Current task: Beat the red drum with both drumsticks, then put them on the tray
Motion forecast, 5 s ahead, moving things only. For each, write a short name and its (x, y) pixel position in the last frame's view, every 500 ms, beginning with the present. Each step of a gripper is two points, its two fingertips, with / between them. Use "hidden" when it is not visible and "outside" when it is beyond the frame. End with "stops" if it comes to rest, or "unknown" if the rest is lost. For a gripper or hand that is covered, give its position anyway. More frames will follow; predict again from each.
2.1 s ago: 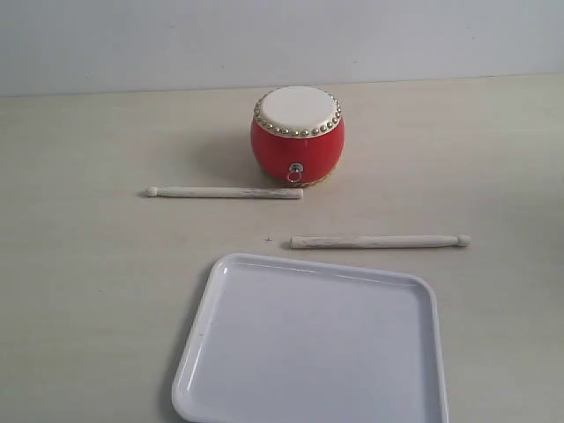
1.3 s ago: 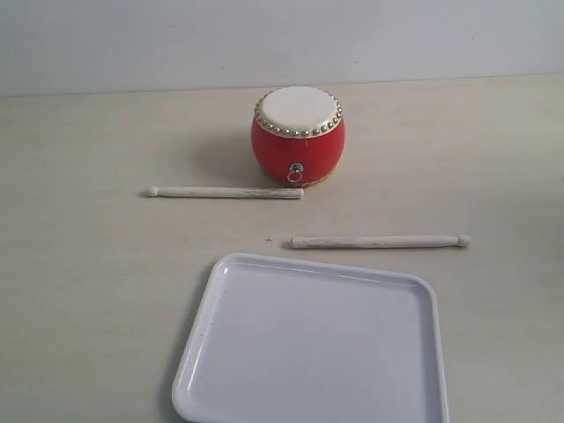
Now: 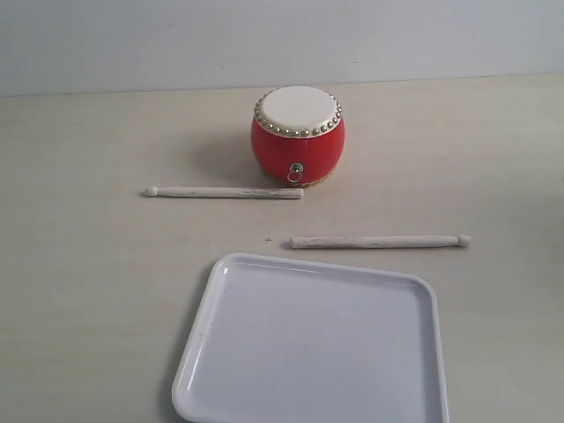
robot's left gripper: outside outside outside (163, 127)/(163, 127) (275, 211)/(275, 211) (315, 187)/(315, 188) (330, 217)/(330, 218) (338, 222)/(338, 222) (347, 213)/(347, 214) (350, 208)/(350, 208) (335, 219)/(335, 219)

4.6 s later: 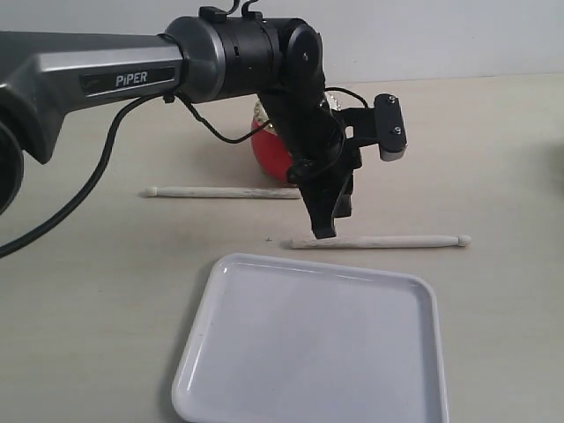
wooden drumstick: (381, 241) (381, 241) (381, 241) (381, 241) (381, 241) (381, 241) (382, 246) (385, 219) (356, 164) (265, 146) (162, 115)
robot's left gripper: (346, 213)/(346, 213) (333, 222)/(333, 222) (326, 223)/(326, 235) (329, 219)/(328, 244) (319, 227)/(318, 252) (317, 232)/(315, 256) (318, 238)/(317, 257) (319, 219)/(319, 231) (279, 209)/(284, 222) (203, 167)/(217, 178) (148, 166)/(164, 173)

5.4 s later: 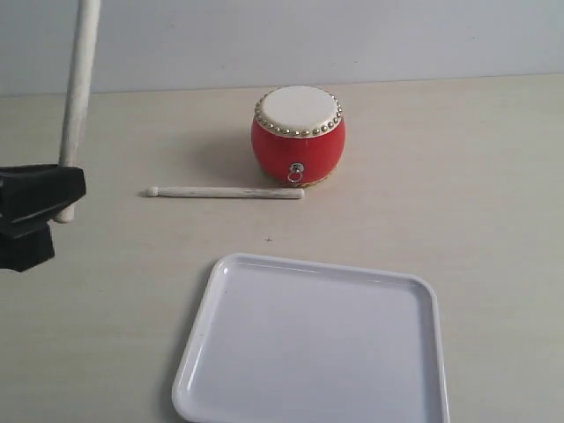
wooden drumstick: (225, 192) (225, 192) (225, 192) (225, 192) (225, 192) (225, 192) (225, 192) (225, 192) (225, 192) (200, 159) (160, 103)
robot's left gripper: (66, 173)/(83, 178) outside/(2, 121) outside outside outside outside outside outside outside outside outside
robot's right gripper: outside outside (280, 109)/(280, 108) (242, 214)/(242, 214) (244, 201)/(248, 185) (264, 219)/(265, 190) (264, 213)/(258, 181) (256, 205)/(252, 173) (271, 206)/(266, 175) (271, 199)/(269, 189) (250, 172)/(252, 161)

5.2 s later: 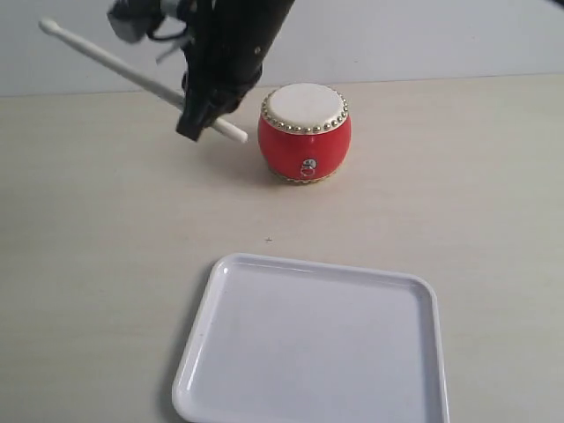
wooden drumstick: hidden hidden (70, 38) (129, 91) (221, 113) (242, 119) (235, 138) (227, 156) (199, 97) (219, 129) (214, 82)
wooden drumstick: (144, 81) (295, 58) (408, 46) (409, 73) (399, 123) (399, 148) (387, 102) (375, 57) (359, 99) (365, 90) (358, 125)
robot's left gripper: outside (98, 102)/(116, 100) (23, 50)/(39, 52) (81, 131)/(95, 137) (183, 140)/(197, 143) (200, 130)/(213, 132) (184, 114)/(198, 117) (184, 203)/(194, 208) (133, 82)/(147, 86) (181, 178)/(193, 184) (187, 147)/(199, 152)
robot's right gripper: (202, 124)/(208, 112) (277, 65)/(290, 58) (429, 74)/(442, 66) (427, 136)/(439, 133) (406, 140)/(418, 138) (411, 189)/(424, 187) (381, 196)/(392, 195) (375, 82)/(388, 82) (353, 197)/(364, 196) (371, 121)/(383, 119) (365, 150)/(377, 148)

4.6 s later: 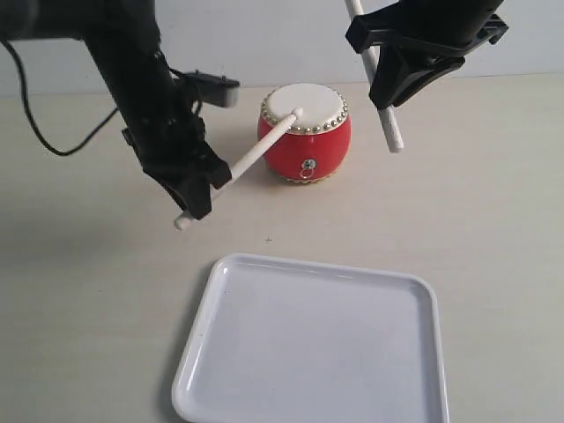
wooden drumstick: (239, 168) (208, 61) (213, 73) (224, 58) (235, 64) (243, 106) (249, 132) (254, 132) (259, 132) (238, 108) (173, 89)
wooden drumstick: (374, 66) (354, 140) (360, 128) (347, 152) (342, 123) (347, 77) (351, 66) (353, 46) (355, 25) (360, 17) (394, 62)
robot's left gripper: (192, 208)/(203, 213) (169, 115)/(182, 120) (181, 138)/(193, 142) (207, 202)/(217, 208) (192, 91)/(205, 97) (212, 219)/(223, 224) (211, 193)/(222, 198) (156, 84)/(169, 88) (214, 205)/(225, 210) (219, 151)/(230, 156) (156, 160)/(169, 164)
robot's right gripper: (375, 105)/(387, 103) (362, 187)/(374, 186) (367, 178)/(379, 177) (379, 133)/(391, 132) (335, 223)/(346, 224) (357, 76)/(370, 76) (352, 120)/(364, 120) (323, 217)/(334, 218) (340, 61)/(353, 62) (353, 37)/(366, 37) (389, 104)/(402, 102)

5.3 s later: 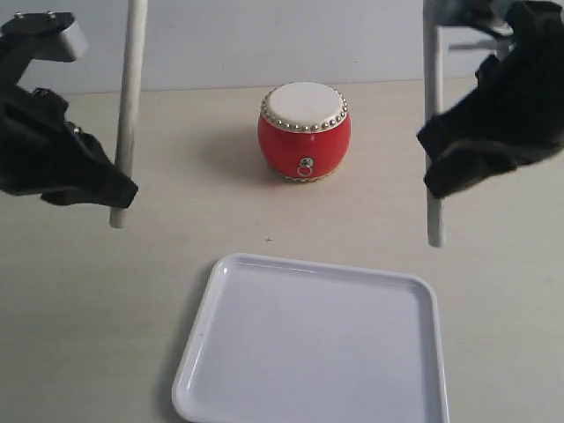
wooden drumstick: (129, 104) (2, 204) (2, 237) hidden hidden hidden hidden hidden (11, 220) (51, 212) (46, 235)
wooden drumstick: (433, 113) (457, 160) (365, 199) (329, 236) (328, 263) (331, 285) (324, 295) (316, 306) stops
robot's left gripper: (119, 189)/(132, 194) outside outside outside outside outside outside outside (33, 278)/(48, 281) (110, 299)/(119, 294) (113, 309)/(120, 298)
robot's right gripper: (429, 185)/(442, 181) (455, 251)/(467, 244) (420, 271)/(428, 257) (376, 280)/(380, 265) (381, 298)/(383, 284) (388, 309)/(389, 294) (386, 315)/(388, 297) (361, 320)/(365, 312) (332, 303)/(333, 302) (254, 265)/(255, 265) (253, 234)/(253, 233)

